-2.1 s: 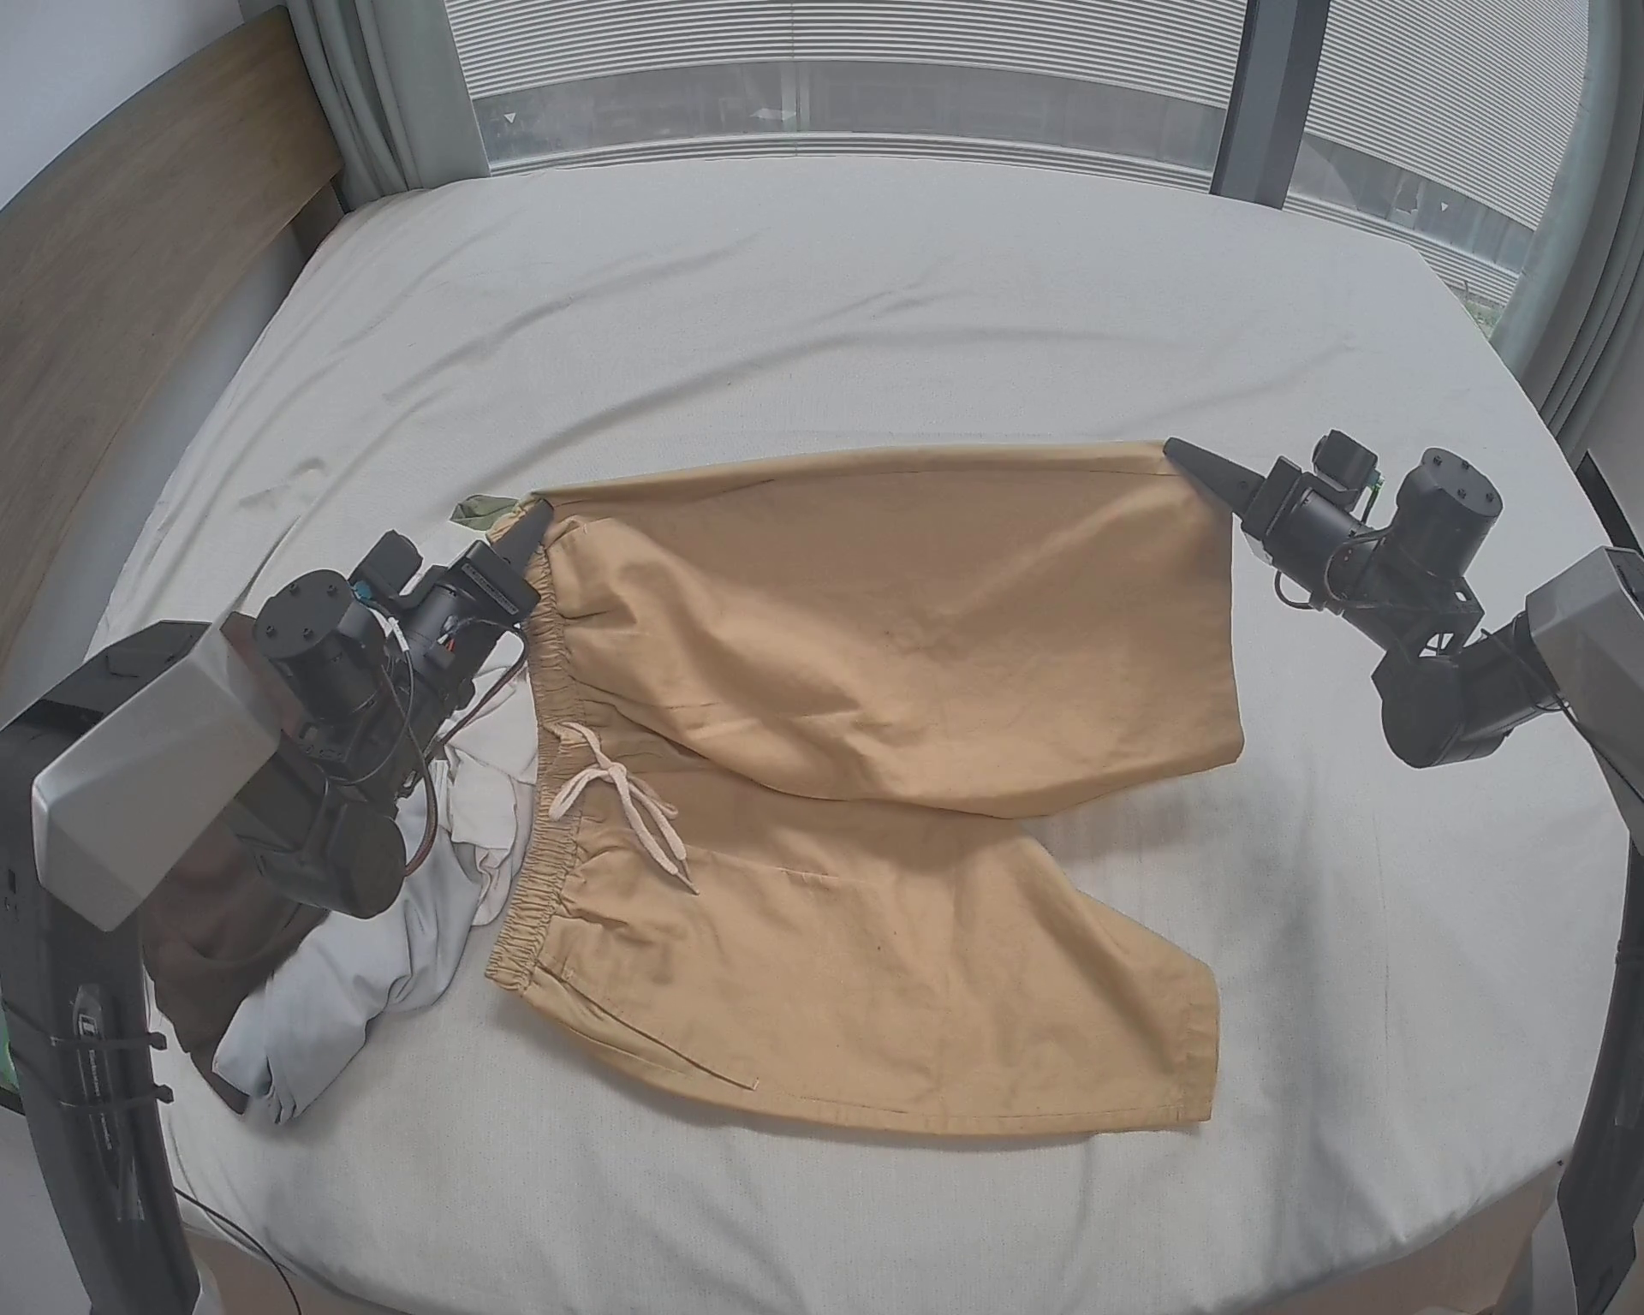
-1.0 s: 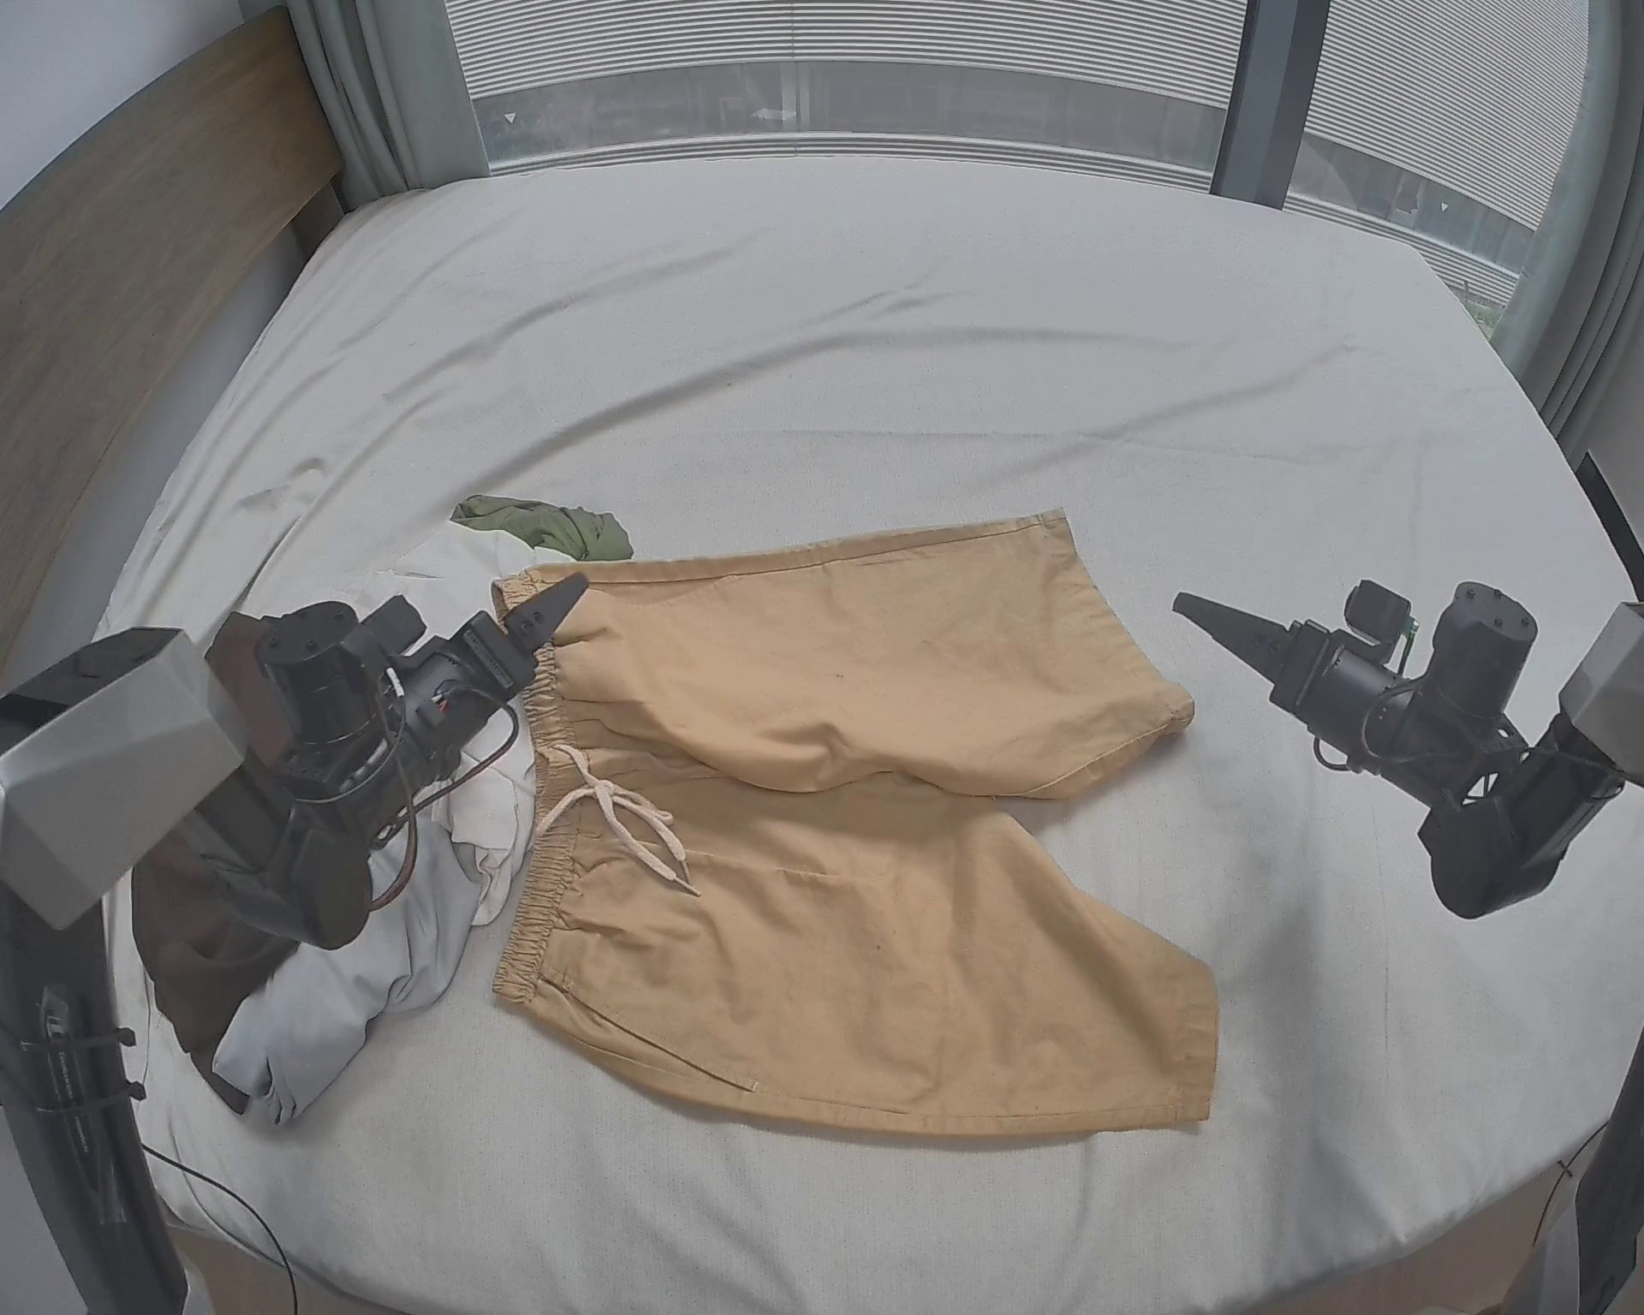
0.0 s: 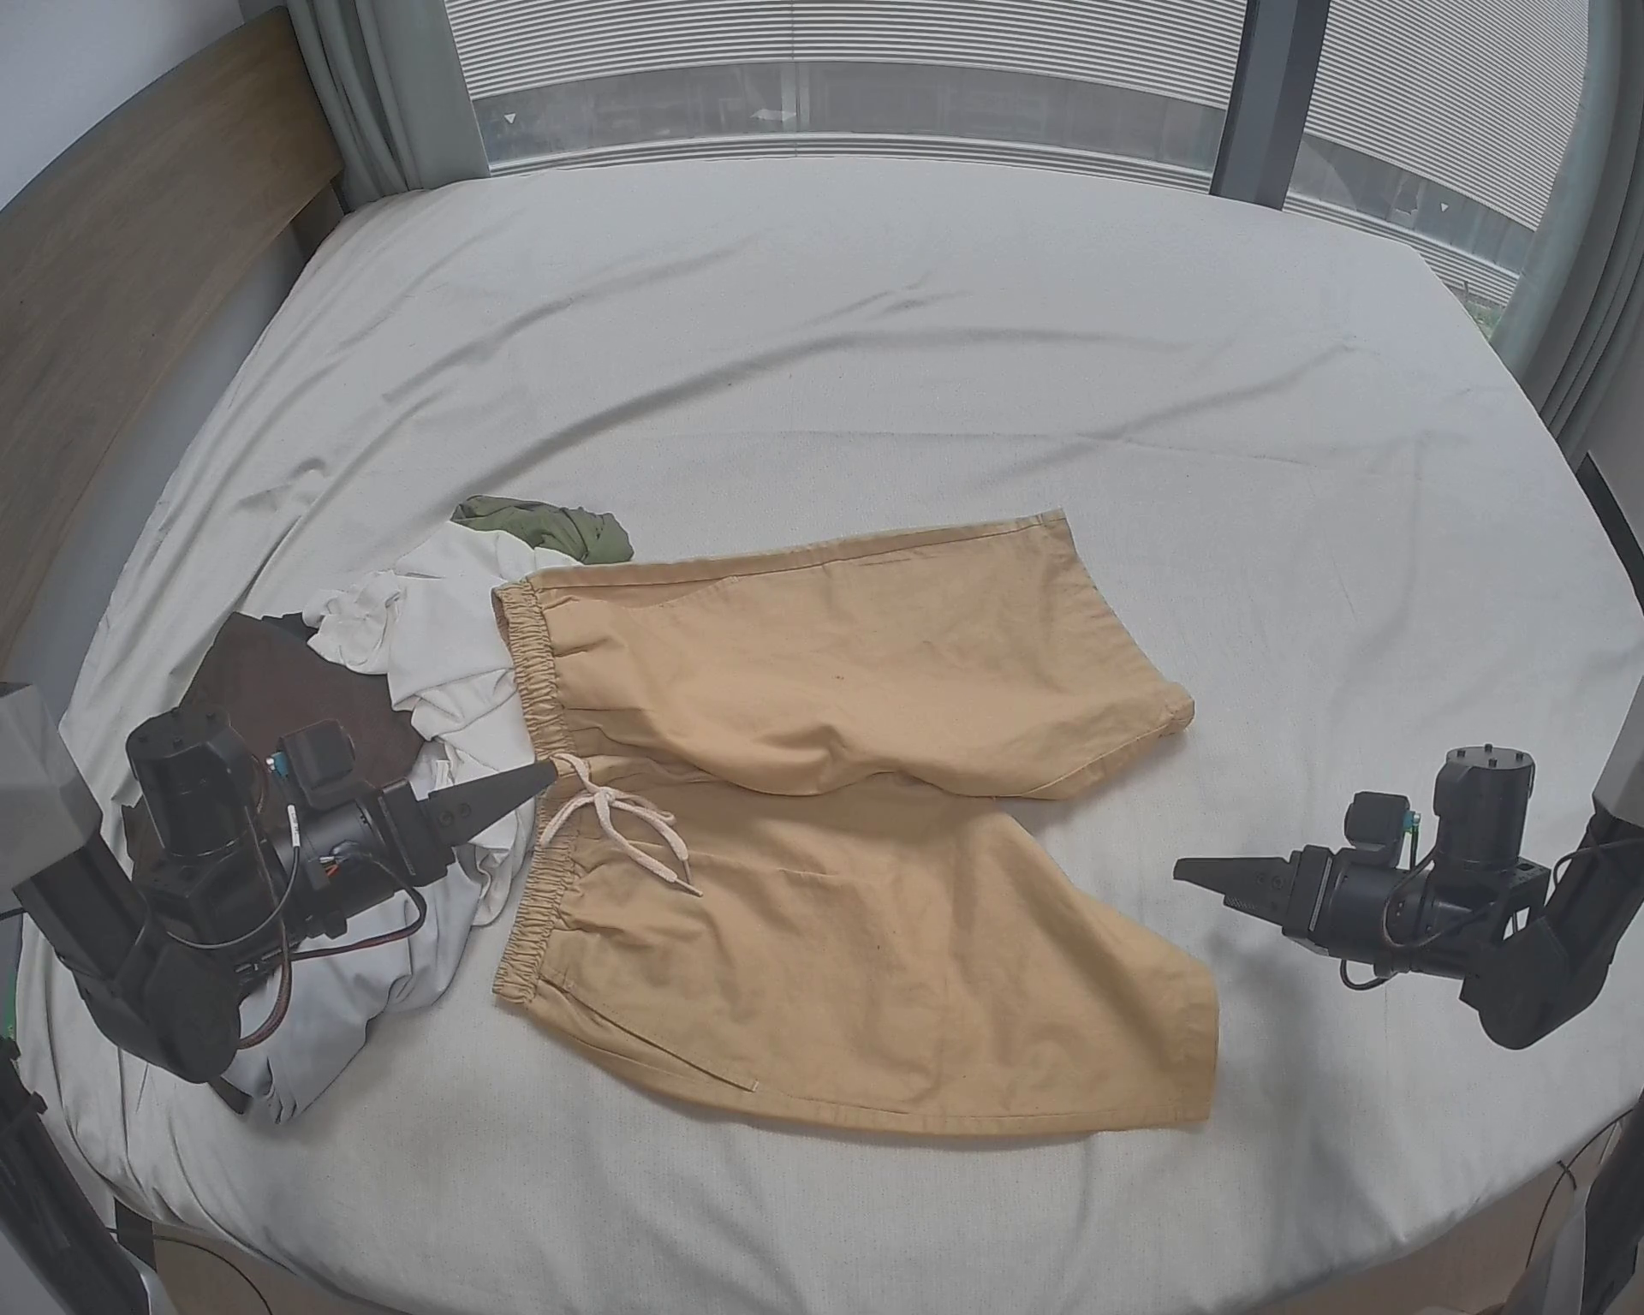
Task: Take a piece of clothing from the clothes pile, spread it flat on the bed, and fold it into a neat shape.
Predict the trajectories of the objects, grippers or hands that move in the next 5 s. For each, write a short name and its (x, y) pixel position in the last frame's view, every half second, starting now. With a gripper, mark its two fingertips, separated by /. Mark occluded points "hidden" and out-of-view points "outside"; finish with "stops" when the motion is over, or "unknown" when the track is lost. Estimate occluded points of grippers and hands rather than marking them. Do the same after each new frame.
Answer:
robot's left gripper: (491, 784)/(551, 768) (503, 788)/(573, 802) (511, 799)/(581, 814) (513, 801)/(583, 817) (517, 802)/(587, 819) (519, 802)/(589, 820) (521, 809)/(591, 827) (526, 814)/(596, 832) stops
robot's right gripper: (1180, 868)/(1230, 893) (1166, 919)/(1219, 941) (1127, 951)/(1182, 969) (1087, 927)/(1136, 951) (1026, 961)/(1079, 972) (941, 1025)/(995, 1011) (916, 1156)/(971, 1125) (963, 1080)/(1015, 1055) (1024, 1052)/(1078, 1012) (1082, 1055)/(1142, 992) (1077, 1064)/(1138, 991)

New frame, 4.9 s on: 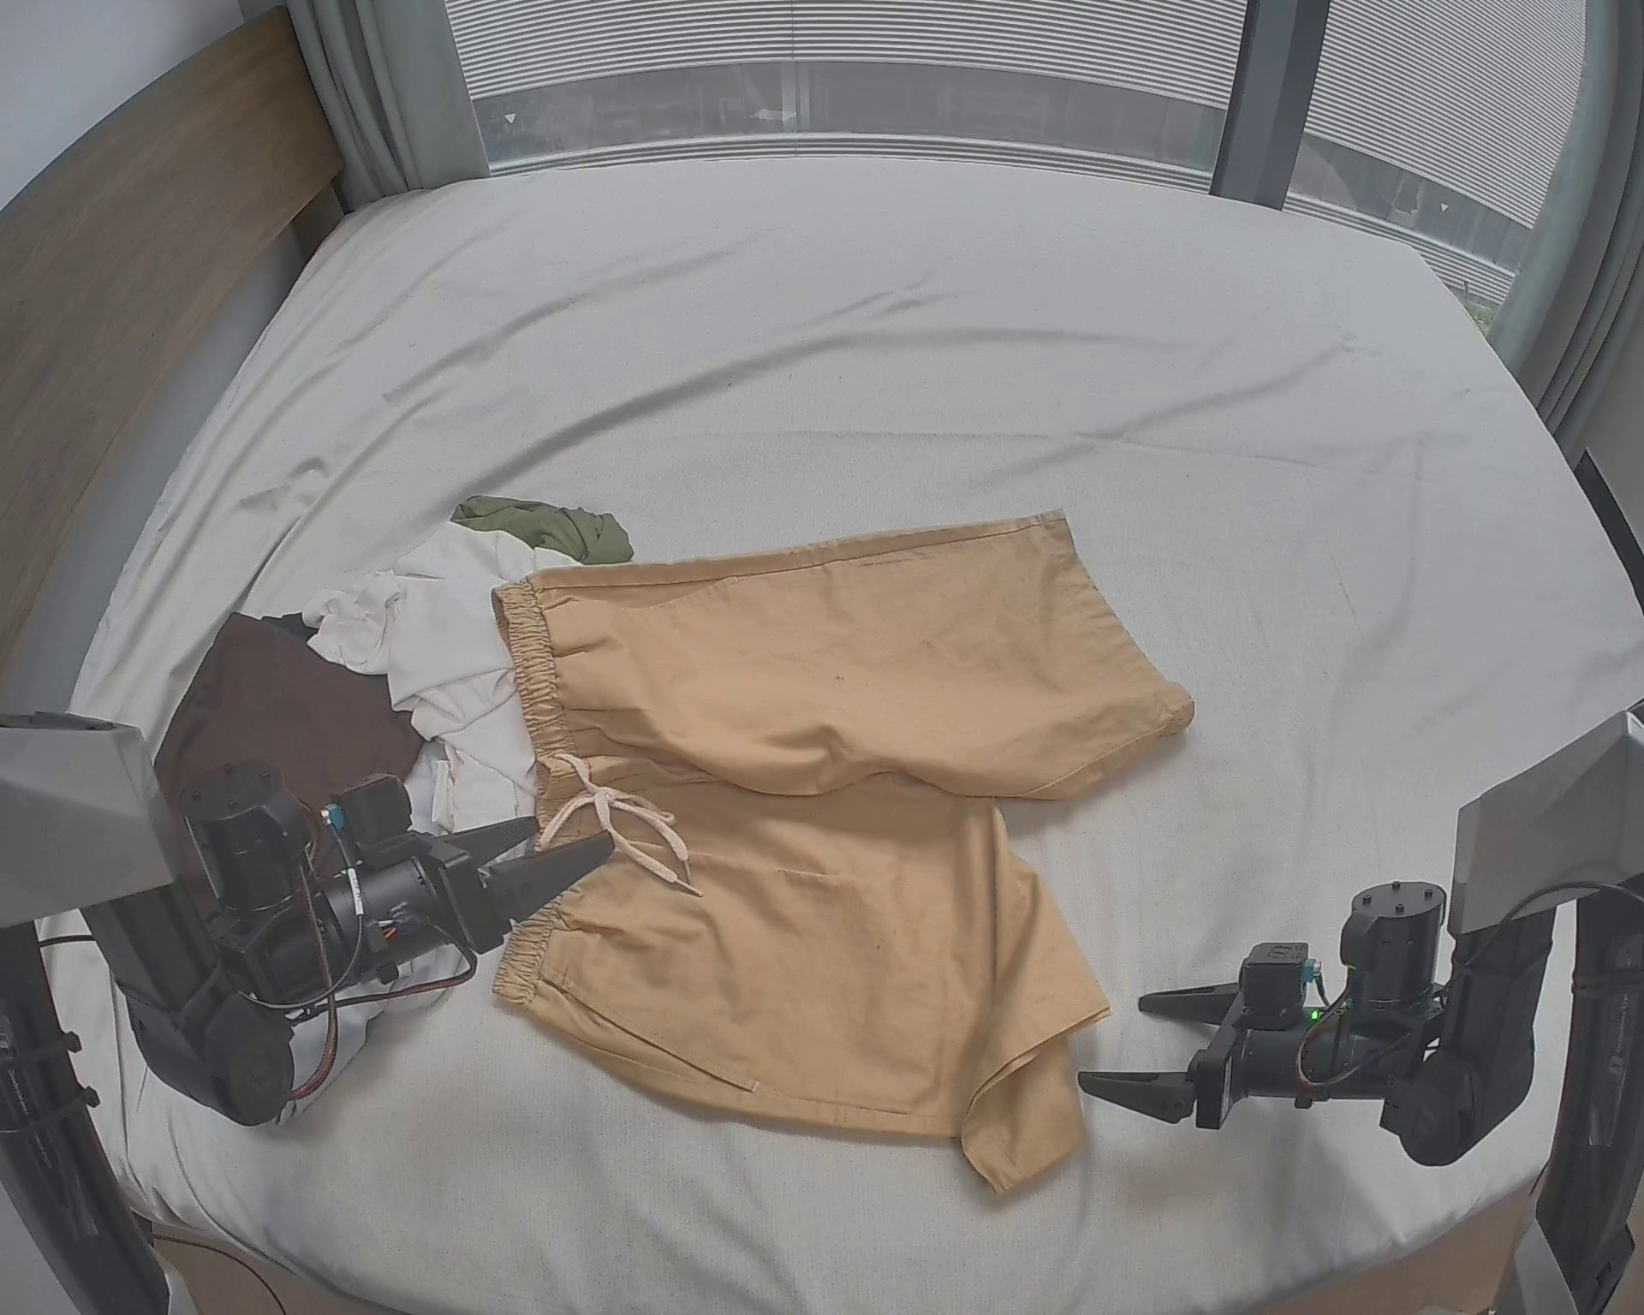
robot's left gripper: (536, 822)/(606, 841) (537, 821)/(607, 840) (541, 822)/(612, 842) (542, 823)/(613, 843) (548, 827)/(619, 848) (552, 832)/(623, 853) (553, 833)/(624, 854) (552, 840)/(623, 860) (550, 849)/(620, 866) stops
robot's right gripper: (1082, 1069)/(1143, 996) (1068, 1037)/(1119, 978) (1086, 991)/(1089, 988) (1114, 929)/(1118, 926) (1146, 834)/(1150, 832) (1170, 800)/(1174, 798) (1187, 779)/(1192, 777) (1173, 755)/(1253, 722) (1213, 709)/(1295, 684) (1148, 764)/(1229, 733) (1095, 818)/(1178, 773)

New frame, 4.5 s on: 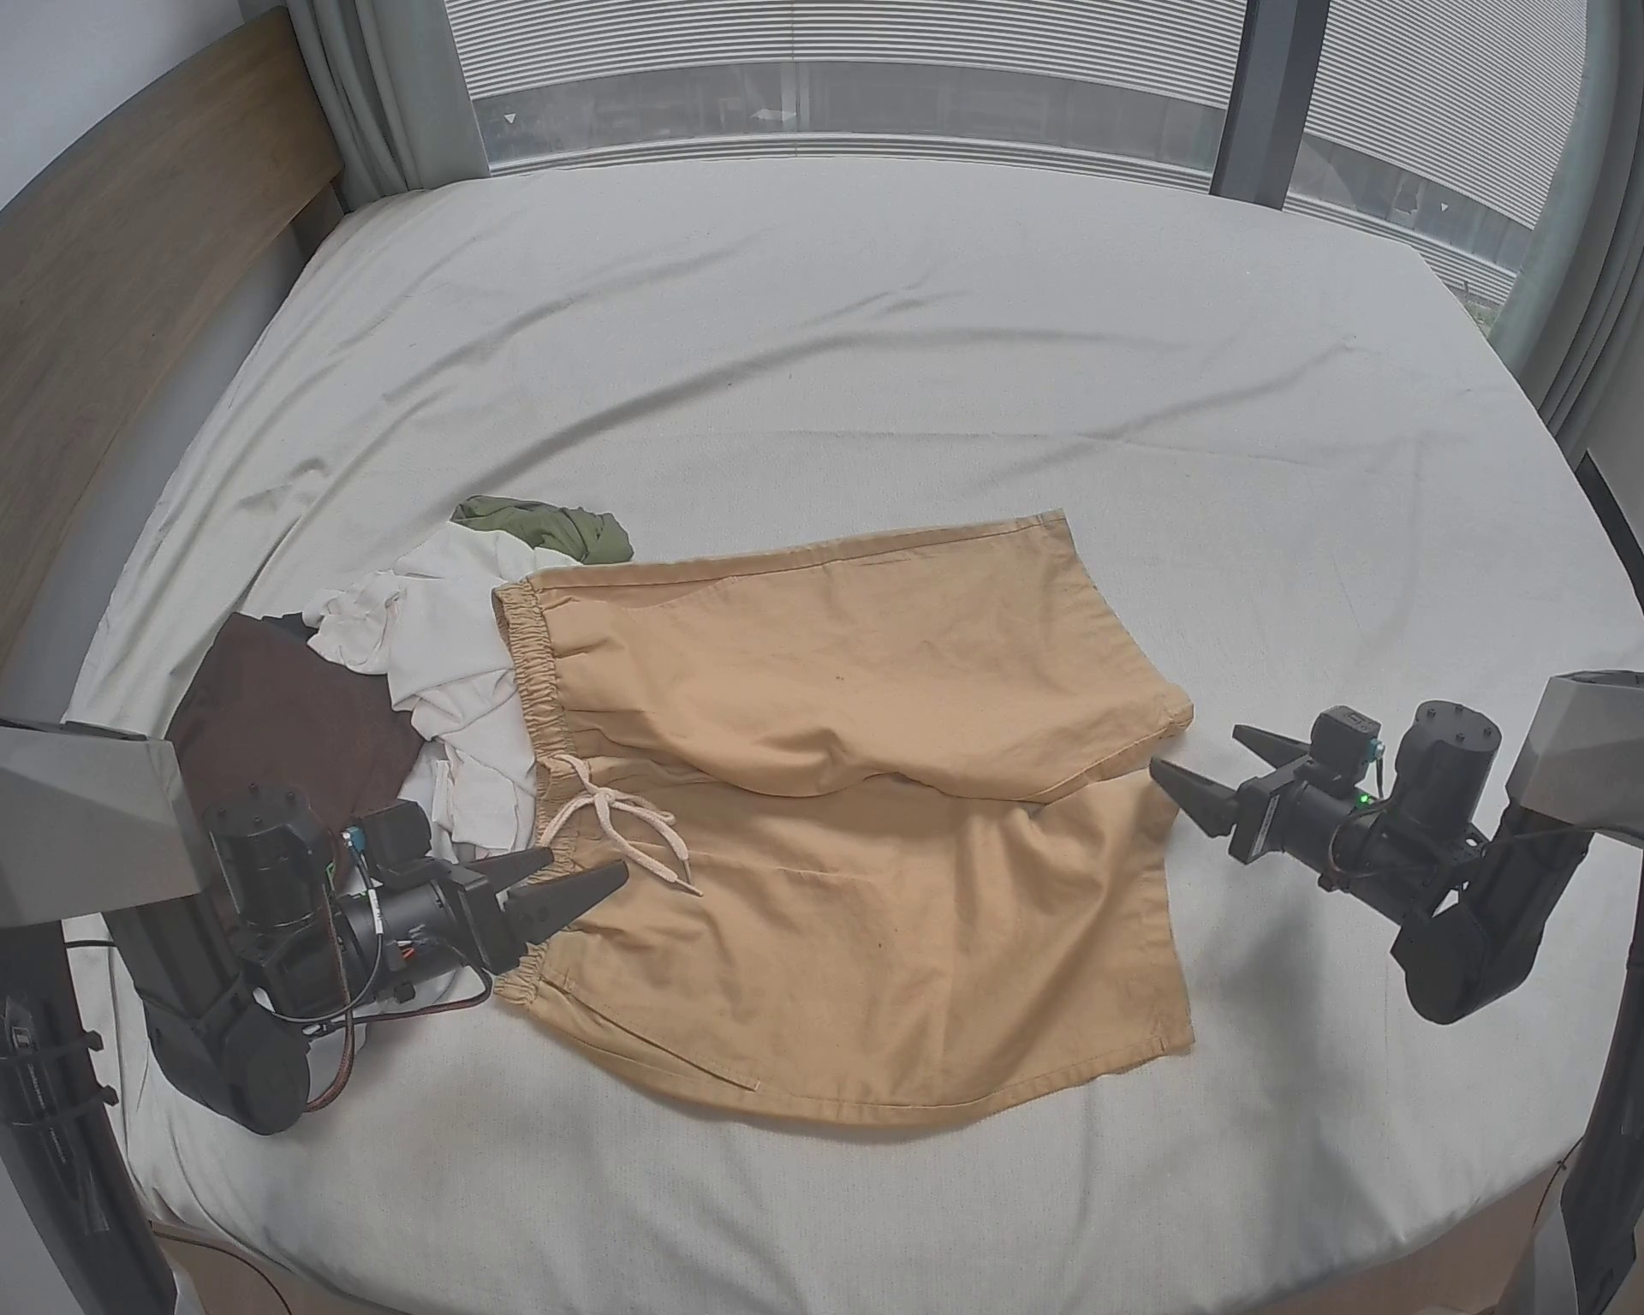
robot's left gripper: (550, 852)/(620, 869) (549, 857)/(620, 875) (547, 869)/(619, 887) (537, 909)/(610, 929) (515, 949)/(590, 963) (506, 971)/(581, 979) (519, 968)/(555, 971) (521, 965)/(526, 965) (523, 964)/(528, 965) (487, 988)/(564, 993) (522, 990)/(530, 990)
robot's right gripper: (1148, 764)/(1229, 733) (1095, 818)/(1178, 773) (1073, 895)/(1155, 838) (1084, 979)/(1165, 936) (1105, 962)/(1187, 920) (1105, 959)/(1187, 918) (1107, 963)/(1188, 921) (1128, 969)/(1210, 932) (1137, 999)/(1219, 967) stops

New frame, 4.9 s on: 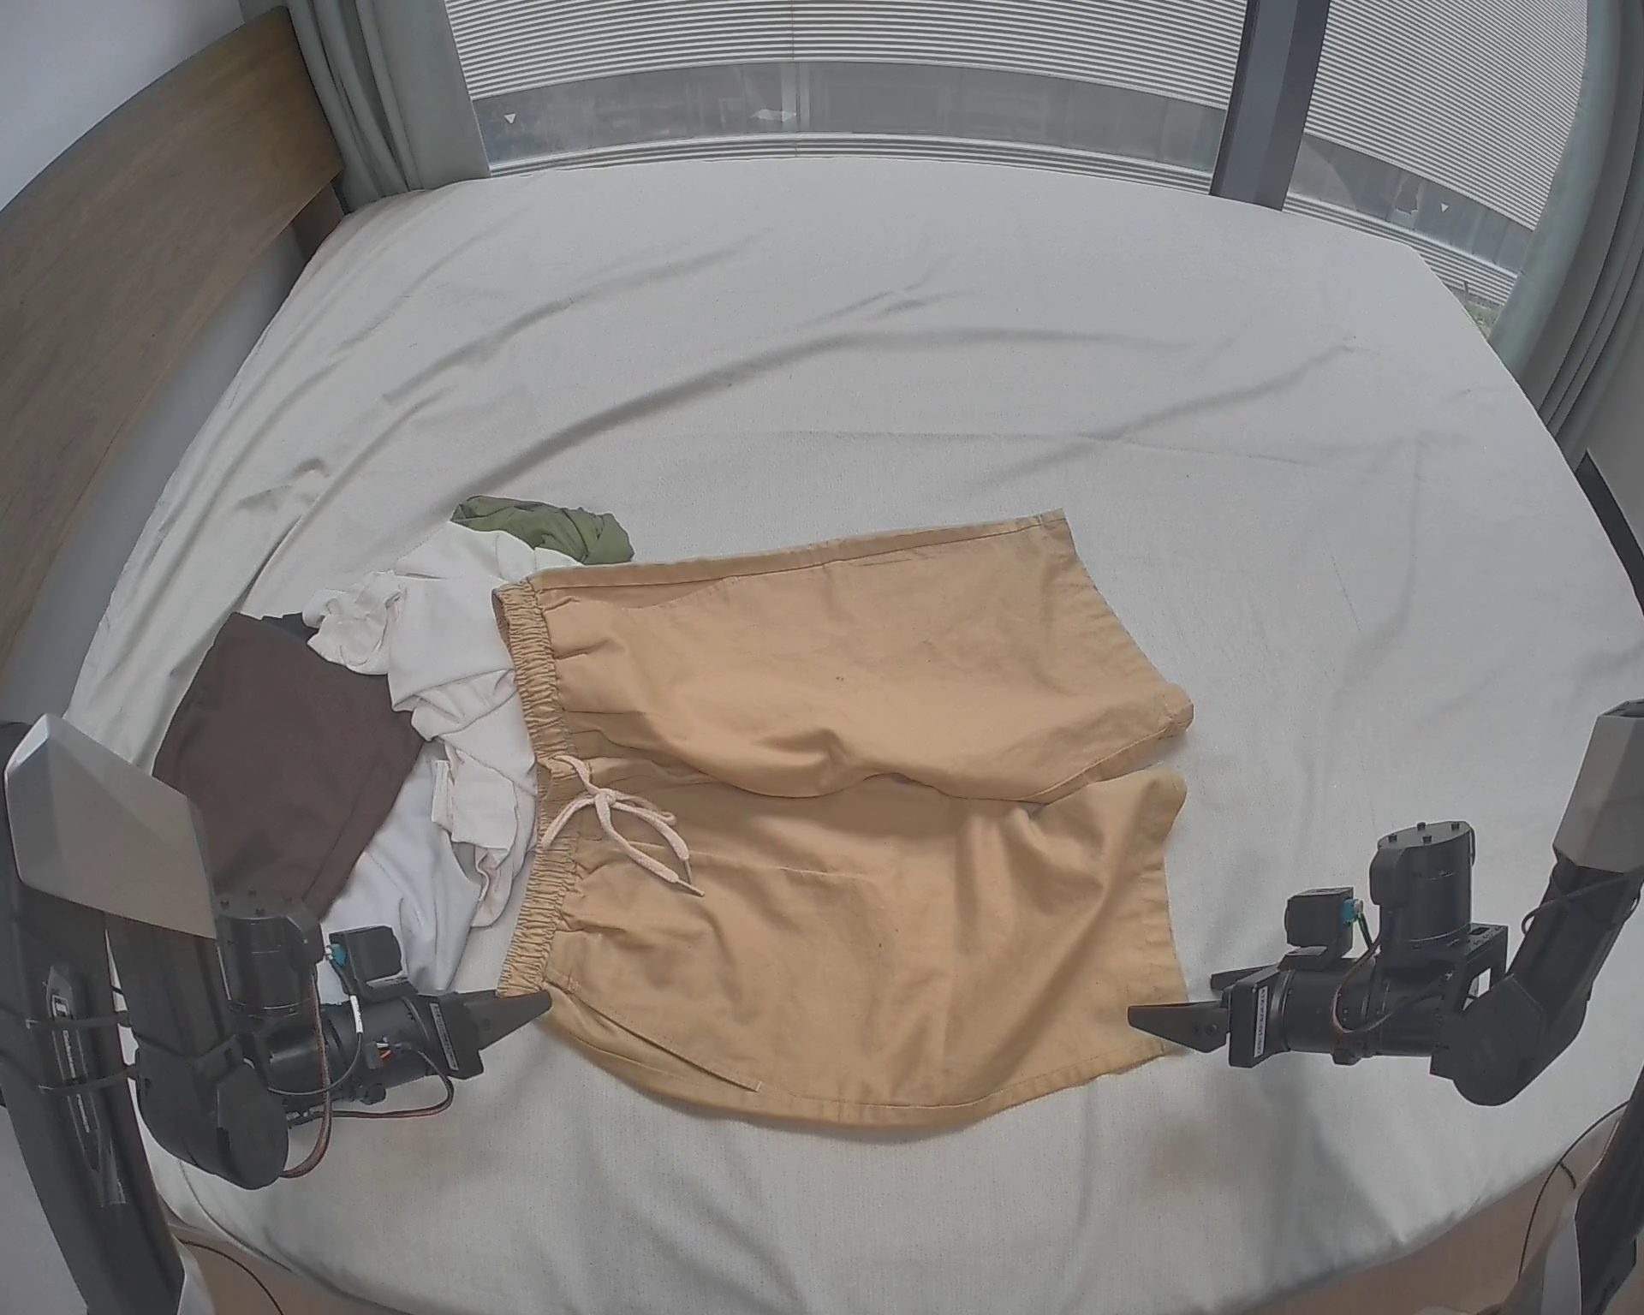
tan drawstring shorts: (845, 814) (845, 814) (845, 814) (845, 814) (850, 821) (862, 839) (871, 868) (877, 900) (869, 873) (871, 829) (875, 795)
robot's left gripper: (512, 993)/(540, 995) (522, 985)/(528, 985) (524, 984)/(530, 984) (525, 980)/(531, 981) (525, 978)/(530, 978) (535, 1024)/(540, 1025) (530, 1095)/(536, 1098) (524, 1153)/(530, 1156) (534, 1029)/(540, 1031) (544, 920)/(550, 921) (536, 832)/(541, 832)
robot's right gripper: (1134, 1004)/(1216, 972) (1135, 1019)/(1218, 985) (1123, 1042)/(1203, 1008) (1158, 1035)/(1163, 1033) (1174, 1076)/(1179, 1074) (1214, 1118)/(1219, 1115) (1225, 1136)/(1230, 1132) (1247, 1188)/(1251, 1184) (1218, 1040)/(1222, 1036) (1199, 888)/(1203, 886) (1197, 813)/(1201, 812)

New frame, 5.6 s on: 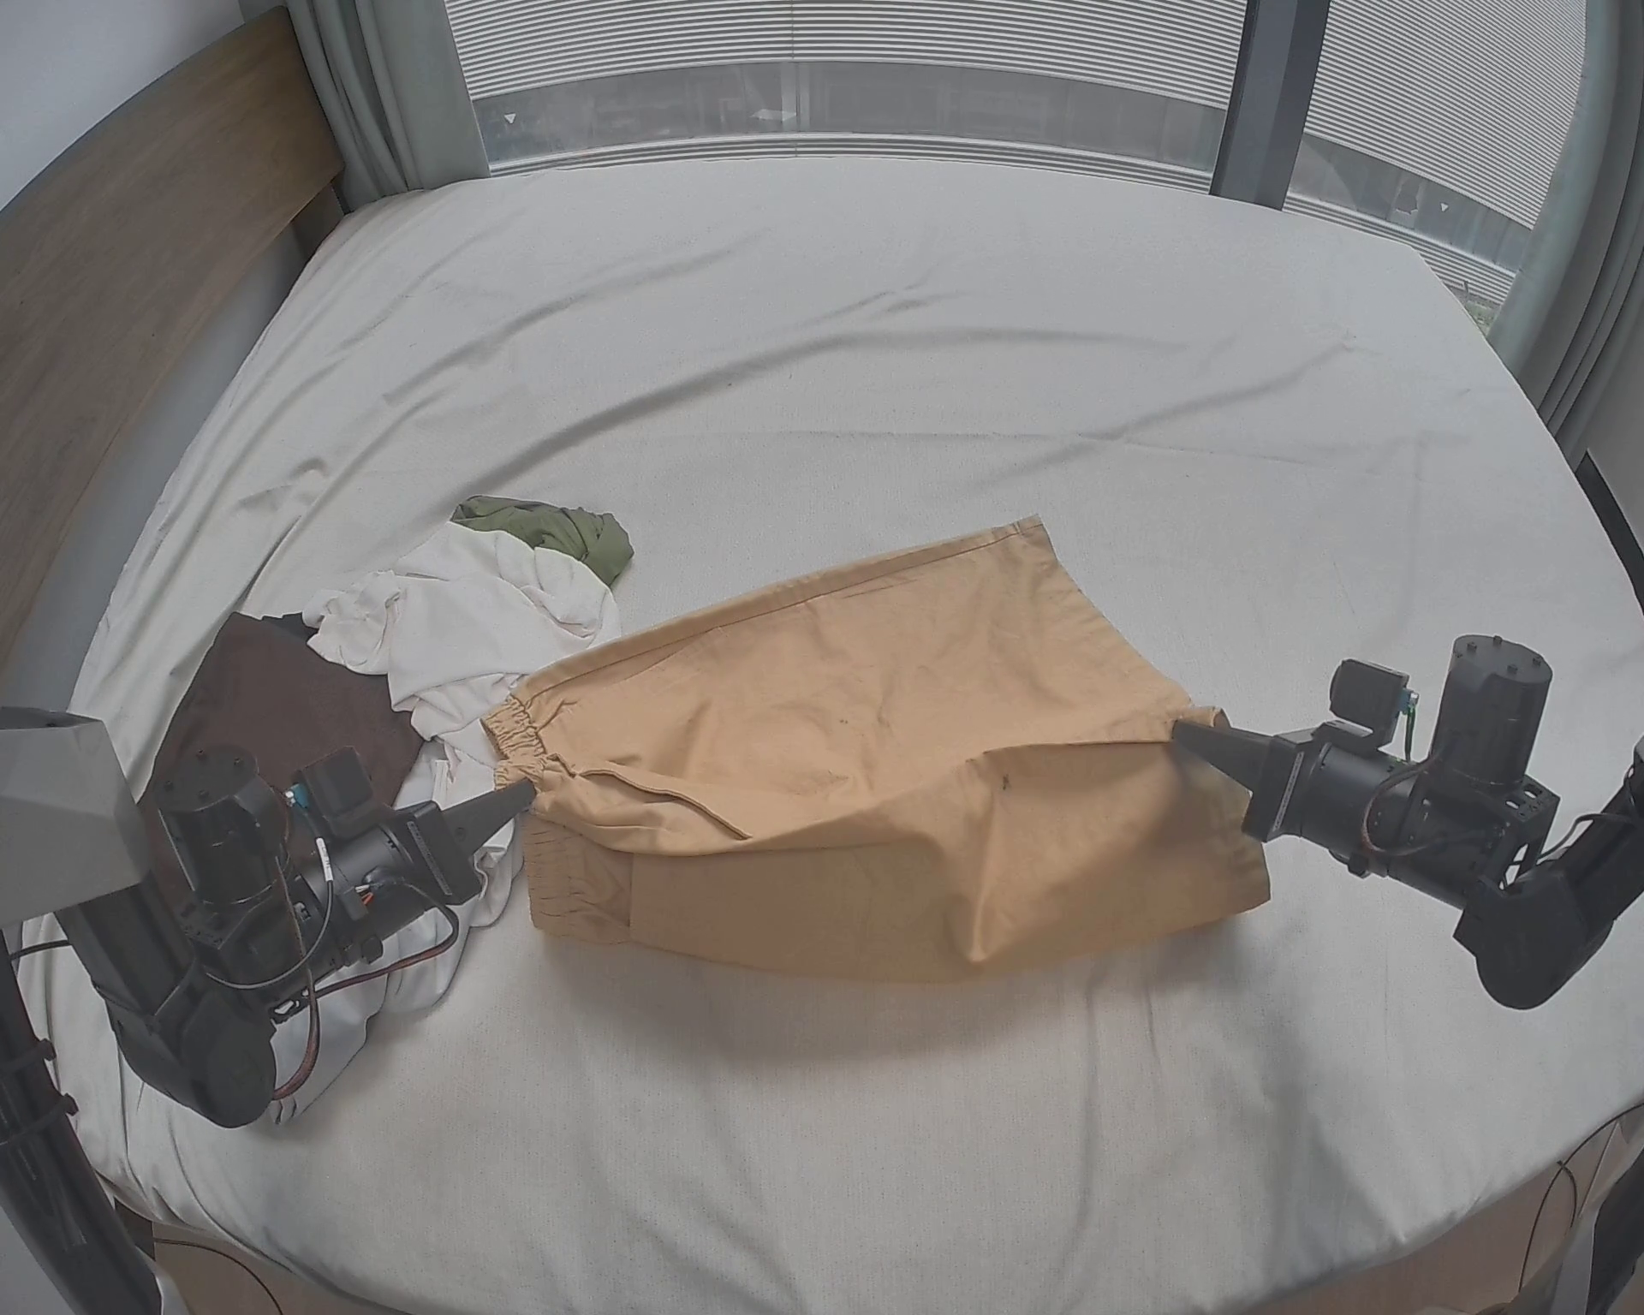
tan drawstring shorts: (884, 778) (881, 758) (883, 739) (885, 721) (887, 704) (884, 700) (864, 713) (853, 722) stops
robot's left gripper: (522, 787)/(527, 786) (507, 770)/(513, 769) (495, 744)/(501, 742) (488, 728)/(493, 726) (503, 725)/(508, 722) (501, 712)/(506, 709) (446, 701)/(521, 663) (470, 717)/(544, 683) (501, 764)/(587, 764) (493, 785)/(593, 823) (467, 761)/(570, 816)
robot's right gripper: (1179, 709)/(1183, 709) (1153, 601)/(1157, 601) (1128, 533)/(1133, 533) (1111, 484)/(1116, 485) (1101, 455)/(1106, 456) (1088, 466)/(1092, 467) (1046, 443)/(1121, 459) (1063, 578)/(1140, 596) (1115, 691)/(1175, 708) (1080, 784)/(1145, 794) (1041, 827)/(1116, 837)

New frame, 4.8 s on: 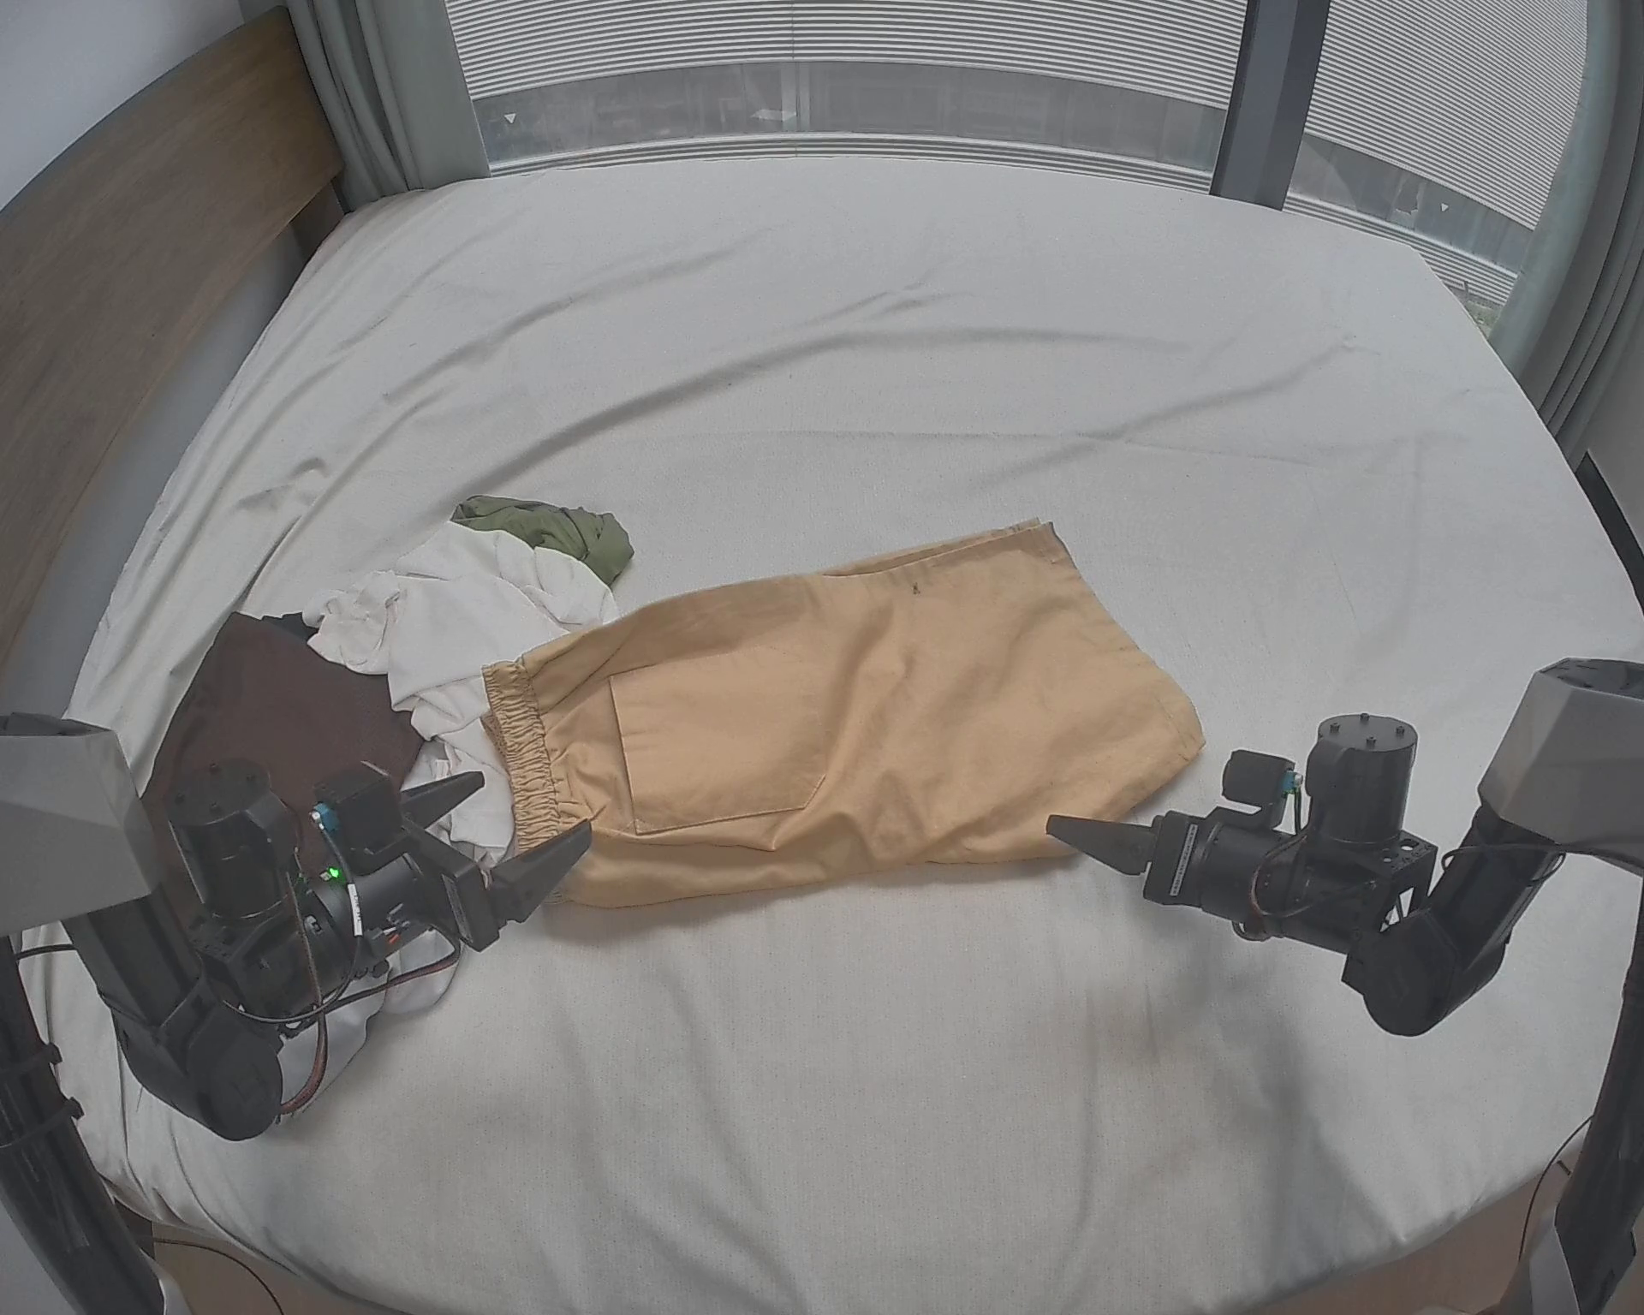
tan drawstring shorts: (853, 722) (853, 722) (853, 722) (853, 722) (854, 723) (856, 726) (860, 735) (860, 735) (860, 735) (864, 738) (882, 762)
robot's right gripper: (1053, 817)/(1126, 827) (1015, 818)/(1086, 838) (981, 794)/(1058, 816) (955, 741)/(1037, 767) (990, 770)/(1002, 774) (994, 799)/(1003, 801) (1002, 805)/(1011, 808) (948, 773)/(1030, 791) (961, 780)/(995, 787) (991, 804)/(1000, 806) (1027, 833)/(1036, 834)

